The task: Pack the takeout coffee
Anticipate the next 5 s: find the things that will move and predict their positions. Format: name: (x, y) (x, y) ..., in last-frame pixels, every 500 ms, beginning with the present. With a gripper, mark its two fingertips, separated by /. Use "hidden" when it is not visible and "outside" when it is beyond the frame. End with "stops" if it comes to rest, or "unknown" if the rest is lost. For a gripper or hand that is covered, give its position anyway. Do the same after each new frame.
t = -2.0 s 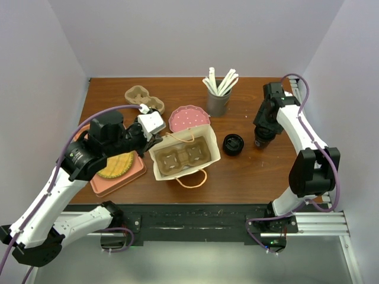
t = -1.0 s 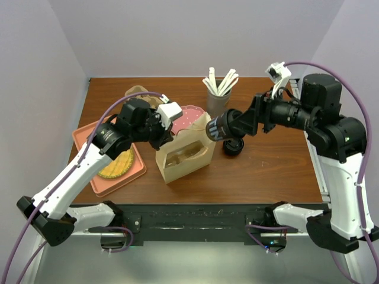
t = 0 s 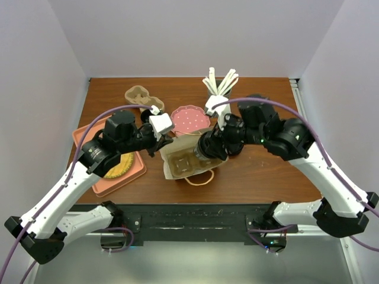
black lidded coffee cup: (207, 147) (200, 152) hidden hidden hidden hidden hidden hidden hidden (191, 158) (191, 156)
paper bag with handles: (192, 154) (193, 155) (191, 161) (190, 160) (191, 161) (193, 163) (195, 166) (188, 165) stops
brown pulp cup carrier: (191, 159) (191, 158) (190, 161) (189, 161) (190, 162) (191, 163) (192, 165) (186, 161) (183, 159) stops
robot's left gripper: (173, 140)/(173, 140) (174, 139)/(174, 139) (172, 143)/(172, 143) (168, 144)/(168, 144) (171, 143)/(171, 143) (173, 148)/(173, 148) (174, 154)/(174, 154) (168, 143)/(168, 143) stops
robot's right gripper: (207, 149)/(216, 134) (199, 158)/(205, 139) (199, 162)/(200, 144) (193, 166)/(192, 149) (196, 167)/(196, 149) (198, 170)/(196, 153) (201, 171)/(199, 155) (197, 172)/(197, 155) (191, 172)/(192, 156) (190, 172)/(192, 155) (192, 168)/(195, 152)

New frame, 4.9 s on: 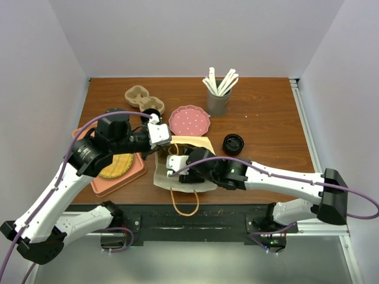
paper bag with handles: (185, 164) (189, 165) (190, 166) (191, 165) (191, 165) (192, 165) (195, 165) (197, 166) stops
brown pulp cup carrier: (184, 157) (187, 161) (188, 160) (188, 161) (189, 162) (190, 163) (192, 166) (194, 168) (196, 168) (198, 169) (199, 170)
robot's left gripper: (170, 144)/(170, 144) (170, 147)/(170, 147) (170, 148)/(170, 148) (171, 149)/(171, 149) (172, 148)/(172, 148) (172, 151)/(172, 151) (172, 154)/(172, 154) (174, 157)/(174, 157) (178, 159)/(178, 159) (176, 142)/(179, 155) (156, 130)/(168, 136)
robot's right gripper: (191, 170)/(193, 153) (196, 168)/(199, 151) (197, 168)/(201, 152) (197, 165)/(203, 150) (196, 164)/(203, 149) (198, 165)/(204, 150) (201, 165)/(209, 151) (203, 169)/(210, 155) (204, 172)/(212, 158) stops

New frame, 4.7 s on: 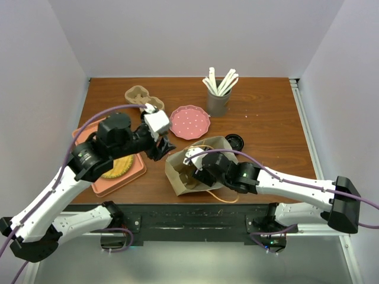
robot's left gripper: (168, 133)/(176, 145) (156, 133)/(168, 135) (166, 148)/(177, 146) (169, 155)/(176, 154) (174, 147)/(179, 148) (174, 153)/(179, 157) (179, 157)/(179, 157) (176, 156)/(176, 156) (173, 140)/(175, 146) (160, 133)/(172, 141) (168, 155)/(179, 156)
robot's right gripper: (202, 173)/(210, 159) (202, 173)/(210, 159) (202, 173)/(211, 159) (203, 173)/(212, 159) (203, 172)/(212, 160) (202, 172)/(212, 160) (202, 172)/(213, 160) (199, 172)/(209, 160) (192, 171)/(201, 158) stops

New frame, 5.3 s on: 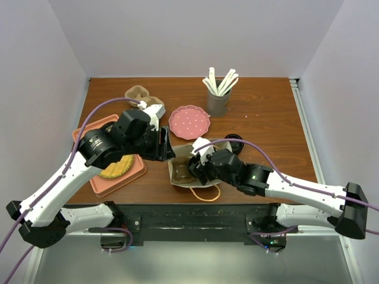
paper bag with handles: (200, 163) (193, 163) (188, 163) (190, 162) (191, 161) (192, 158) (192, 158) (193, 159) stops
brown pulp cup carrier: (196, 168) (194, 165) (188, 158) (188, 156) (188, 156) (189, 155) (189, 155) (190, 154) (190, 155) (191, 156) (192, 158)
robot's left gripper: (163, 153)/(174, 155) (168, 151)/(168, 151) (161, 144)/(161, 144) (162, 149)/(162, 149) (164, 151)/(164, 151) (165, 152)/(165, 152) stops
robot's right gripper: (193, 171)/(203, 159) (194, 170)/(202, 155) (195, 173)/(201, 157) (197, 167)/(203, 152) (193, 162)/(200, 148) (193, 159)/(201, 145) (192, 159)/(201, 146) (191, 160)/(202, 145) (191, 161)/(204, 143) (193, 162)/(206, 144) (195, 162)/(207, 143)

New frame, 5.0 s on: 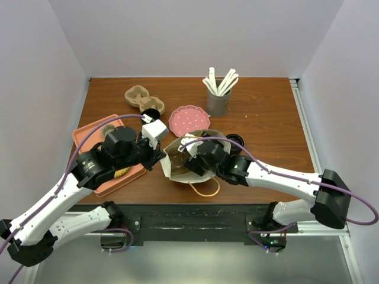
paper bag with handles: (195, 157) (195, 156) (196, 155) (196, 155) (196, 155) (197, 155) (197, 158) (198, 160) (199, 161) stops
robot's right gripper: (195, 162)/(207, 143) (196, 161)/(208, 143) (196, 160)/(209, 143) (197, 160)/(211, 143) (199, 159)/(213, 142) (201, 156)/(213, 143) (197, 161)/(206, 148) (196, 163)/(201, 153) (199, 169)/(204, 158) (200, 170)/(206, 159) (204, 171)/(208, 160)

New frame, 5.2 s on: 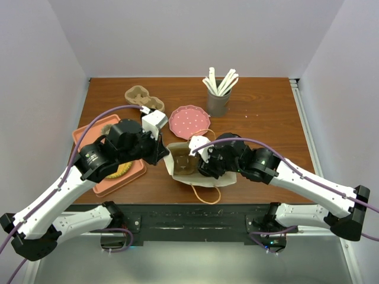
black lidded coffee cup: (209, 165) (209, 166) (208, 165) (208, 165) (209, 164) (209, 164) (212, 162) (216, 161) (210, 164) (211, 164) (216, 162)
robot's right gripper: (203, 169)/(206, 159) (202, 168)/(206, 157) (200, 169)/(205, 155) (199, 169)/(205, 153) (200, 169)/(204, 154) (203, 170)/(207, 149) (204, 167)/(210, 145) (203, 165)/(210, 144) (199, 167)/(206, 147) (198, 171)/(203, 149) (196, 166)/(201, 143)

